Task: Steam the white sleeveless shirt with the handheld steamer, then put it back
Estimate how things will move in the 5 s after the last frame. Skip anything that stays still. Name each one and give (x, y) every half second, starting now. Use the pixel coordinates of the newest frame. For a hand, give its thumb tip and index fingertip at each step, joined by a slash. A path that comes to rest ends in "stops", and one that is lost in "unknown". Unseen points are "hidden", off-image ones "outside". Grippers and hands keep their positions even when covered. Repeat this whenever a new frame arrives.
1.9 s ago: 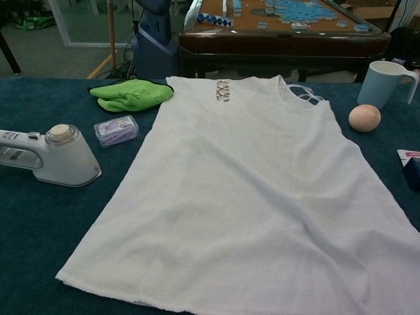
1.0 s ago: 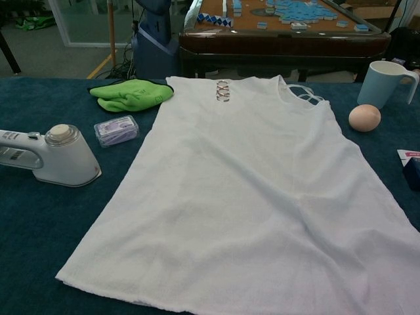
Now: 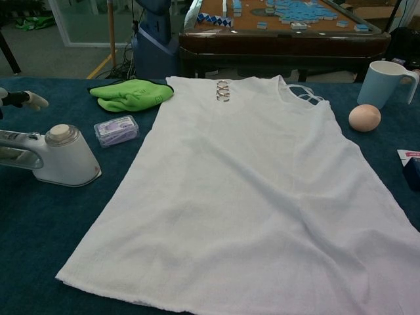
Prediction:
white handheld steamer: (50, 156) (50, 156) (50, 156) (58, 153) (63, 146) (77, 134) (125, 133) (157, 141) (172, 144) (185, 145) (190, 159)
left robot hand: (20, 154)/(48, 105) (28, 158)/(45, 131) (35, 161)/(47, 133) (44, 158)/(53, 132) (46, 149)/(54, 125) (58, 139)/(66, 112) (108, 133)/(114, 106) (144, 139)/(148, 114) (159, 143)/(163, 119) (174, 145)/(176, 120) (179, 155)/(183, 131)
right robot hand: outside outside outside outside outside outside (413, 161)/(360, 158) (371, 192)/(325, 190) (360, 270)/(320, 207) (366, 279)/(327, 214) (364, 273)/(328, 210)

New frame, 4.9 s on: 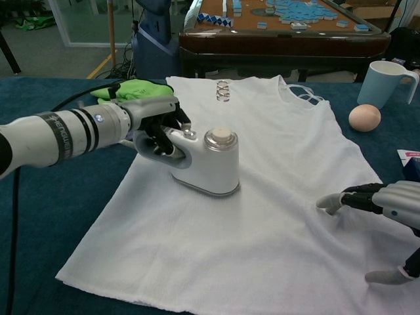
white handheld steamer: (194, 159) (174, 156) (162, 150) (181, 136) (189, 132) (174, 129) (159, 136) (151, 155) (156, 140) (159, 123) (156, 134)
left robot hand: (183, 156)/(186, 131) (164, 152)/(167, 129) (152, 146)/(156, 124) (170, 133)/(174, 111) (181, 130)/(183, 108) (166, 128)/(168, 107) (151, 137)/(154, 117) (141, 154)/(147, 133) (146, 136)/(152, 115) (151, 121)/(153, 101) (148, 133)/(151, 112)
right robot hand: (365, 277)/(327, 213) (361, 258)/(328, 197) (355, 243)/(326, 185) (347, 242)/(321, 187) (350, 243)/(323, 185) (350, 243)/(322, 185) (349, 245)/(320, 186) (350, 248)/(320, 189) (353, 246)/(323, 187) (354, 245)/(324, 187) (352, 249)/(323, 190)

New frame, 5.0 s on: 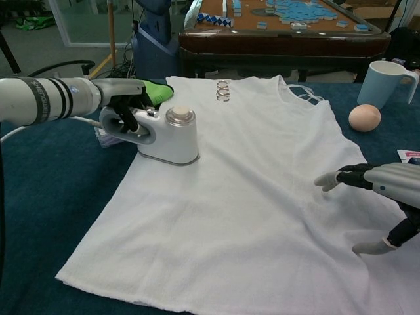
white handheld steamer: (156, 134) (153, 156) (143, 175) (130, 191) (123, 186) (85, 152) (51, 137) (43, 153) (44, 157) stops
left robot hand: (148, 133)/(151, 112) (142, 154)/(148, 133) (130, 174)/(138, 152) (116, 187)/(127, 165) (109, 179)/(121, 156) (70, 151)/(77, 127) (34, 139)/(38, 116) (23, 154)/(37, 120) (13, 152)/(39, 102) outside outside
right robot hand: (352, 249)/(323, 190) (351, 253)/(320, 194) (355, 256)/(323, 195) (356, 260)/(324, 200) (354, 250)/(323, 189) (386, 179)/(356, 114) (410, 128)/(381, 60) outside outside outside outside

